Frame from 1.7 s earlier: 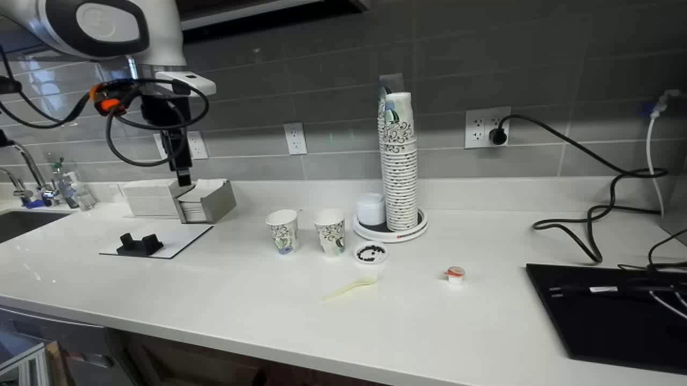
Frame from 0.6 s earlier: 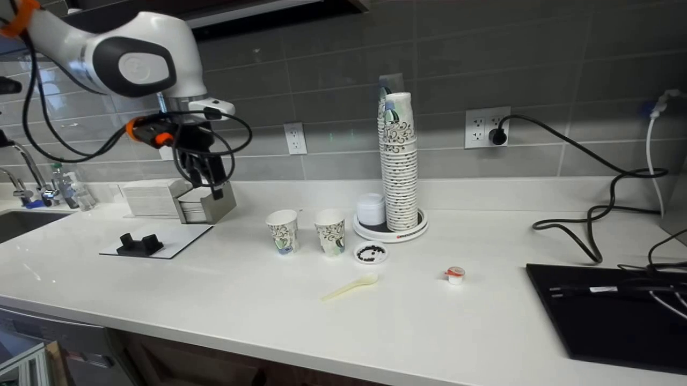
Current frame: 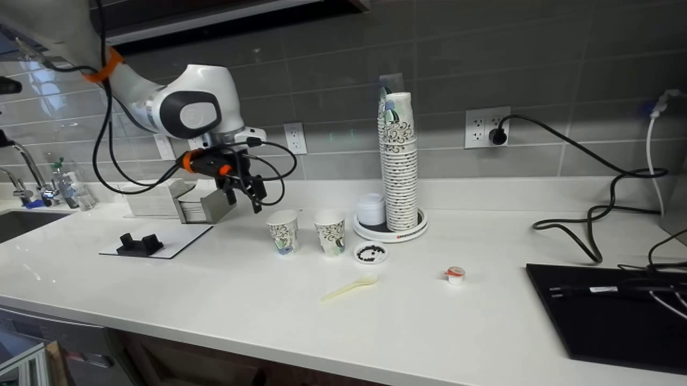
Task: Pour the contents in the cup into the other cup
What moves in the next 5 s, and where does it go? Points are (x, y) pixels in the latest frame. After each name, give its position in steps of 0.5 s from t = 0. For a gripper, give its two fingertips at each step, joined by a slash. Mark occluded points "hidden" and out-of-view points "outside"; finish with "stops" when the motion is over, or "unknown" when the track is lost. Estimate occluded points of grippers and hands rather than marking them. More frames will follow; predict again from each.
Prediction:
patterned paper cup: (283, 232) (283, 232) (283, 233) (283, 233) (282, 226) (280, 211) (278, 197) (273, 192) (272, 190) (280, 190) (292, 190)
gripper: (258, 211)/(235, 204) (273, 216)/(249, 211) (273, 220)/(253, 216) (271, 225)/(263, 224) (274, 222)/(272, 222) (272, 200)/(271, 200) (270, 181)/(269, 181) (266, 180)/(265, 179) (264, 179)/(263, 177) (271, 179)/(270, 178) (289, 180)/(288, 178)

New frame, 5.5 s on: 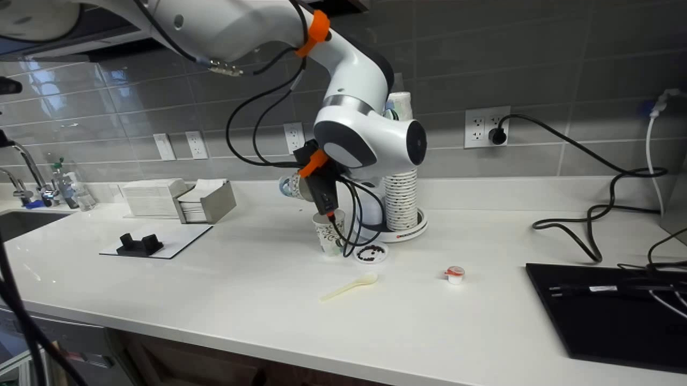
patterned paper cup: (302, 187) (305, 184) (305, 175) (307, 173) (306, 175) (308, 174) (307, 169) (306, 164) (303, 177) (298, 194) (278, 189)
gripper: (301, 175)/(300, 174) (307, 175)/(306, 173) (310, 168)/(309, 167) (313, 166)/(313, 165) (312, 168)/(312, 167) (312, 164)/(312, 163) (314, 163)/(314, 161) (312, 158)/(312, 156) (303, 158)/(302, 157) (294, 186)/(293, 185) (271, 179)/(270, 178)

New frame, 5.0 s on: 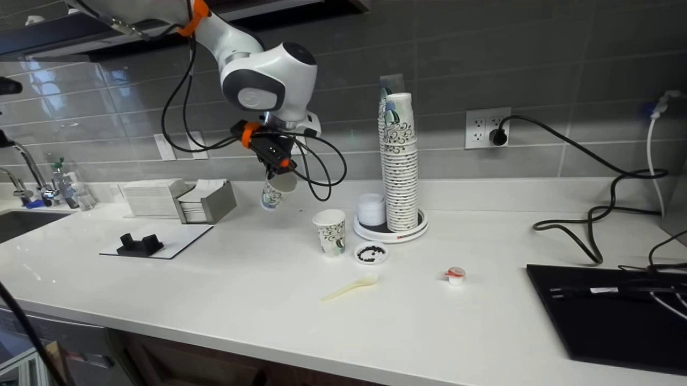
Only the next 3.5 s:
patterned paper cup: (278, 189) (281, 191) (286, 200) (291, 211) (296, 220) (296, 223) stops
gripper: (271, 179)/(270, 178) (275, 182)/(274, 181) (279, 193)/(278, 192) (281, 202)/(279, 202) (287, 212)/(285, 212) (290, 218)/(284, 218) (286, 199)/(267, 201) (262, 190)/(236, 192)

